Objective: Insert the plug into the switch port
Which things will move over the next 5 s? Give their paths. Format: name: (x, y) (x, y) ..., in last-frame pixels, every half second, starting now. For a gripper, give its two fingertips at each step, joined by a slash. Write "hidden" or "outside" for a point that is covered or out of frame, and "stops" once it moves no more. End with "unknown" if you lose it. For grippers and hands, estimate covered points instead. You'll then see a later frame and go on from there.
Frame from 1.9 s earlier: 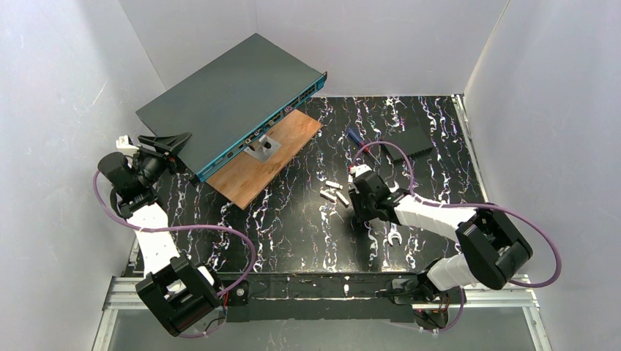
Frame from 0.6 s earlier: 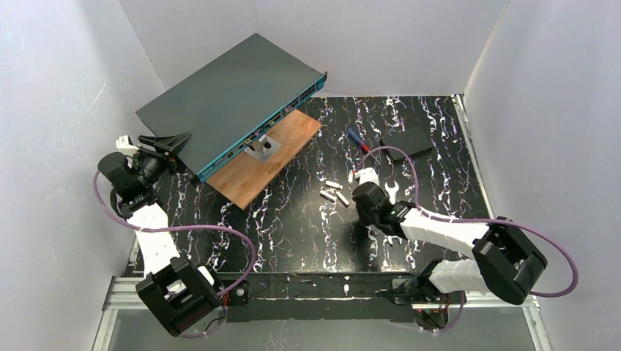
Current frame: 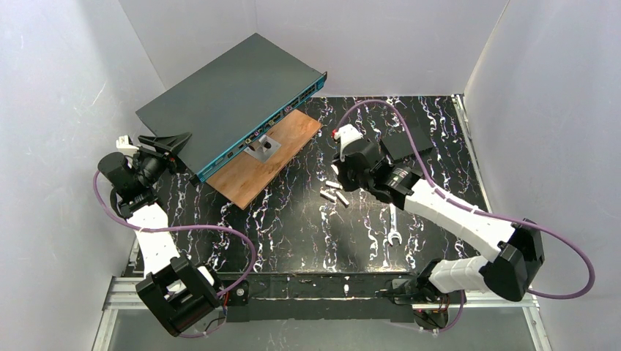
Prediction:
small silver plug module: (336, 170) (308, 159) (286, 150) (270, 145) (264, 145) (259, 145) (260, 144) (258, 143) (257, 144) stops
robot's right gripper: (339, 177)/(342, 176) (313, 164)/(315, 162) (290, 157)/(292, 155) (273, 152)/(275, 150) (265, 153)/(267, 150) (265, 151)/(268, 149) (266, 150)/(268, 148) (264, 150)/(266, 147) stops

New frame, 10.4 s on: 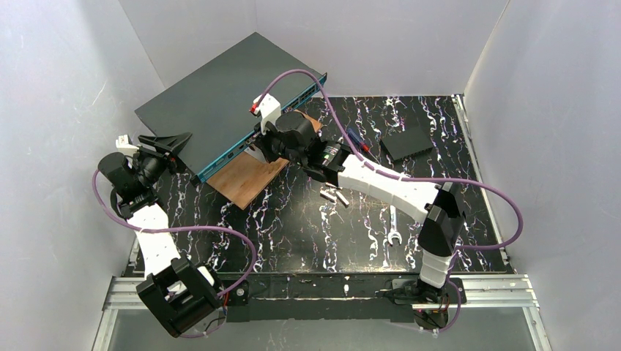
small silver plug module: (334, 184) hidden hidden hidden hidden (334, 184) (334, 185) (335, 185) (336, 188) (335, 193) (331, 201)
small silver plug module: (342, 199) (342, 199) (342, 199) (342, 199) (342, 199) (342, 199) (342, 199) (342, 199) (342, 199) (347, 203) (356, 210)
robot's right gripper: (255, 142)/(255, 142) (254, 140)/(254, 140) (254, 140)/(254, 140) (269, 148)/(271, 147) (308, 157)/(321, 149) (328, 169)/(348, 161) (319, 181)/(339, 173) (308, 181)/(329, 174) (306, 188)/(327, 180) (310, 198)/(330, 189) (320, 211)/(340, 200)

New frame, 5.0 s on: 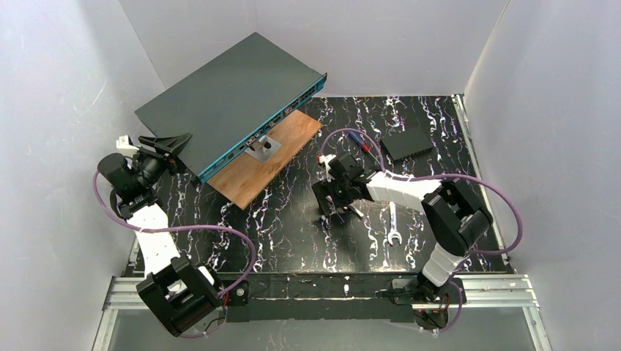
small silver plug module: (331, 202) hidden hidden hidden hidden hidden hidden (324, 173) (298, 157) (278, 146) (267, 147)
robot's right gripper: (321, 212)/(341, 201) (325, 213)/(346, 203) (341, 223)/(358, 218) (346, 214)/(357, 213) (350, 211)/(358, 210) (354, 210)/(357, 210) (349, 201)/(352, 200) (328, 177)/(331, 175) (303, 164)/(306, 161) (280, 153)/(283, 150) (273, 153)/(276, 151)

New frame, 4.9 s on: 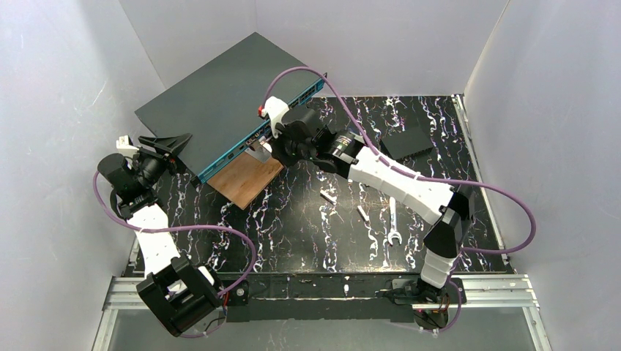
small silver plug module: (268, 147) (266, 144) (264, 143) (262, 143) (261, 141) (260, 140) stops
robot's right gripper: (273, 154)/(276, 152) (271, 151)/(274, 149) (267, 149)/(270, 146) (267, 149)/(270, 147) (265, 148)/(268, 146) (264, 147)/(267, 144) (262, 145)/(265, 143) (262, 144)/(265, 142) (262, 144)/(265, 141) (256, 138)/(259, 135) (252, 131)/(262, 124)

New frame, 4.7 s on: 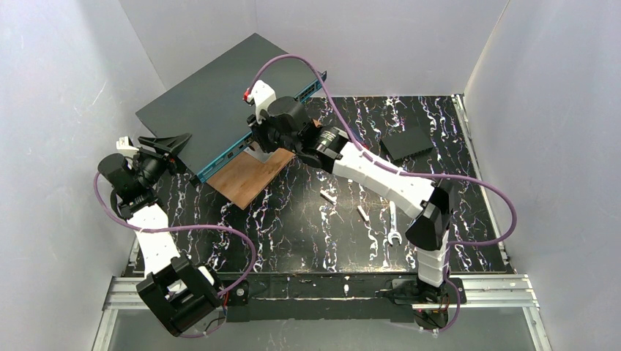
robot's right gripper: (252, 136)/(258, 132) (259, 132)/(268, 125) (266, 137)/(266, 137) (263, 140)/(263, 140) (262, 140)/(262, 140) (259, 139)/(259, 139) (259, 139)/(259, 139) (259, 140)/(259, 140) (269, 143)/(269, 143) (263, 134)/(263, 134) (261, 140)/(261, 140)

